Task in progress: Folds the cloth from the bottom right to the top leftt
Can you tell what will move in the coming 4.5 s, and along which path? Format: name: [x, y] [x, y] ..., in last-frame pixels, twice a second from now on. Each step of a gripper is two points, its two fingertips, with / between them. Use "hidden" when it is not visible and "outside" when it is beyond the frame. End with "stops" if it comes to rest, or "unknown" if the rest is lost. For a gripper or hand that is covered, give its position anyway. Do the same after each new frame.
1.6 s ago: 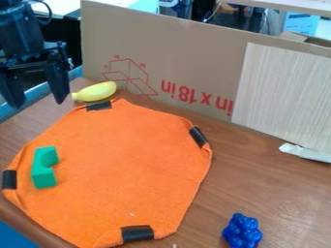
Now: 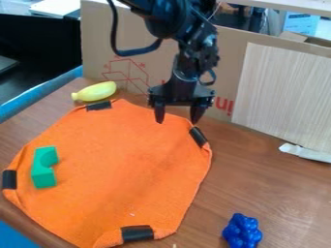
orange cloth: [112, 172] [112, 172] [112, 172] [111, 172] [107, 174] [97, 176] [88, 179] [75, 175] [61, 169] [56, 173]
black robot gripper: [160, 123]/[194, 124] [179, 131]/[211, 131] [191, 137]/[220, 138] [194, 143]/[215, 144] [179, 142]/[188, 143] [140, 129]/[149, 129] [101, 116]/[111, 114] [38, 132]/[48, 131] [8, 145]/[12, 143] [0, 146]/[2, 140]

